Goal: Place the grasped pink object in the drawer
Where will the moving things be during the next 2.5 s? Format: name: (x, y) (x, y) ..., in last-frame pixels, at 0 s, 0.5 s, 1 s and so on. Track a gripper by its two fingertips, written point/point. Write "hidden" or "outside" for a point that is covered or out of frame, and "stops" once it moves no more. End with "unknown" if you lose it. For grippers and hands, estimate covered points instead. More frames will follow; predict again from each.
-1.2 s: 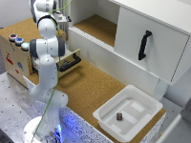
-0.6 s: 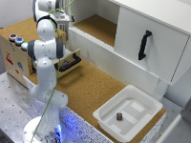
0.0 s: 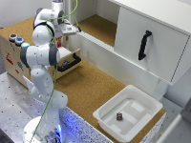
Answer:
pink block: (59, 44) (62, 50) (63, 53) stops
gripper: (62, 41)/(58, 42) (66, 47)/(62, 48) (66, 50)/(62, 51) (68, 47)/(60, 48) (69, 39)/(59, 40) (77, 42)/(67, 39)

